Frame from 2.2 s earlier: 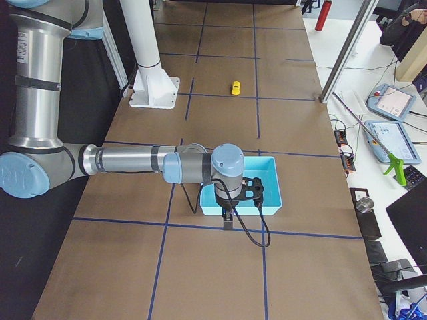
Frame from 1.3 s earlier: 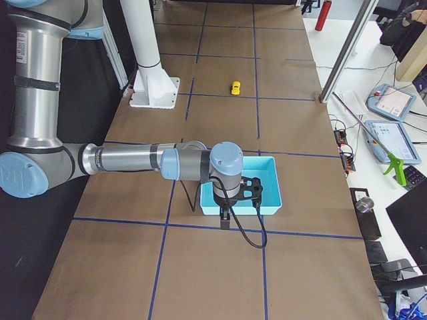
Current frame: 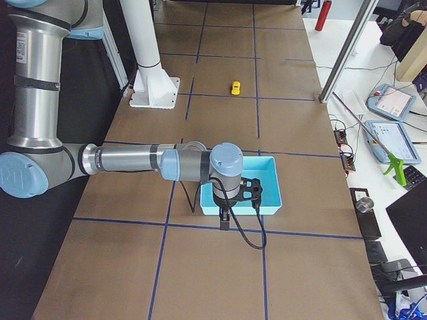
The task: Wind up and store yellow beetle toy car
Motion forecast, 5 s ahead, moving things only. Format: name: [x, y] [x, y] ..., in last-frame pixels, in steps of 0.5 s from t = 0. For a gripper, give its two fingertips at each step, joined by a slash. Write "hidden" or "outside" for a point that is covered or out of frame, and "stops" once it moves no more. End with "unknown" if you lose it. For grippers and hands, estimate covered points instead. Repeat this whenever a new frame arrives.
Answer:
robot's left gripper: outside outside/[247, 2] [260, 10]/[252, 15] [257, 27]/[247, 31] [254, 42]/[241, 46] [241, 61]/[228, 63] [235, 73]/[221, 74] [238, 78]/[223, 78] [245, 84]/[230, 84] [243, 86]/[229, 86] [242, 89]/[228, 88]

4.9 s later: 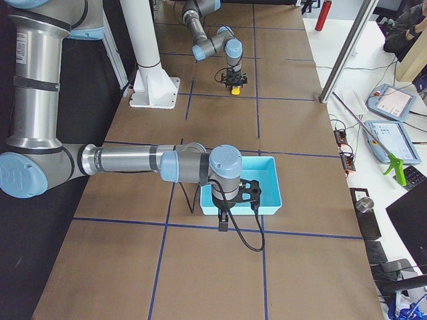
robot's left gripper: [242, 88]/[227, 88] [243, 89]/[228, 89] [243, 90]/[229, 90] [243, 92]/[230, 91] [242, 93]/[231, 92] [240, 93]/[233, 93] [241, 92]/[233, 92] [241, 96]/[233, 96] [241, 101]/[233, 102] stops

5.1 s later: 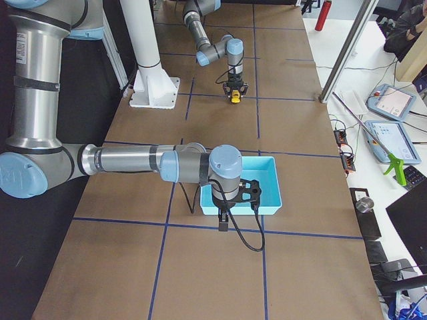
yellow beetle toy car: [236, 96] [236, 90] [237, 84] [239, 104] [241, 139] [242, 153] [242, 153] hidden [242, 153] stops
robot's left gripper: [241, 100]/[232, 100] [243, 94]/[235, 95] [243, 90]/[235, 90] [242, 77]/[229, 77] [238, 66]/[225, 66] [241, 55]/[228, 56] [246, 31]/[233, 34] [246, 4]/[236, 9] outside/[236, 2] outside outside
robot's right gripper: [224, 203]/[224, 226] [225, 202]/[224, 226] [225, 202]/[224, 226] [225, 202]/[224, 226] [225, 202]/[224, 226] [225, 202]/[224, 226] [226, 201]/[225, 225] [229, 180]/[231, 203] [238, 148]/[244, 167] [239, 132]/[249, 148] [236, 117]/[251, 127]

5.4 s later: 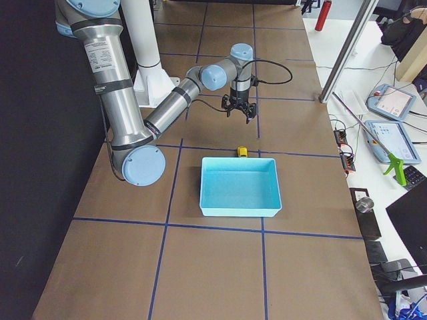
yellow beetle toy car: [242, 153] [242, 153] [242, 153] [242, 153] [242, 153] [242, 153] [242, 153] [243, 153] [243, 145] [243, 135] [240, 141]
robot's right gripper: [230, 117]/[247, 123] [228, 127]/[247, 129] [231, 142]/[249, 142] [233, 150]/[251, 149] [235, 150]/[253, 150] [236, 152]/[253, 152] [234, 154]/[251, 154] [236, 155]/[248, 154] [237, 146]/[246, 146] [238, 131]/[247, 131] [236, 137]/[246, 138]

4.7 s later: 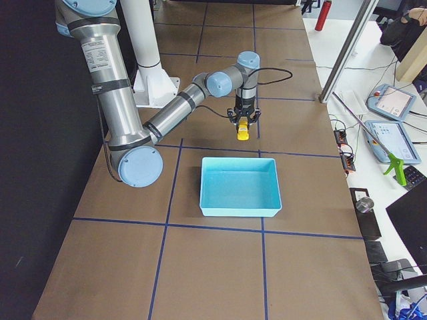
yellow beetle toy car: [243, 131] [238, 150] [240, 166] [242, 183] [240, 189] [237, 188] [235, 188] [233, 189] [233, 189] [233, 189] hidden
robot's right gripper: [238, 129]/[247, 129] [233, 148]/[243, 148] [233, 167]/[243, 167] [237, 182]/[247, 182] [233, 186]/[243, 186] [230, 184]/[239, 185] [227, 185]/[239, 185] [227, 178]/[247, 179] [233, 175]/[254, 182] [232, 182]/[245, 200] [227, 196]/[229, 220]

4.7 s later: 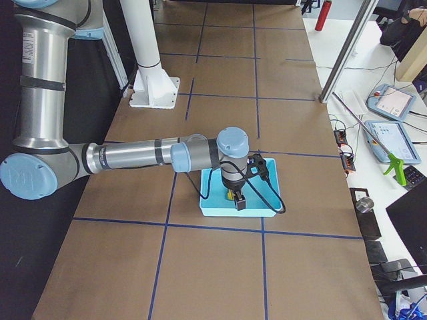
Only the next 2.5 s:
robot's right gripper: [230, 186]/[238, 207] [226, 200]/[227, 224] [226, 201]/[226, 225] [223, 203]/[224, 227] stops

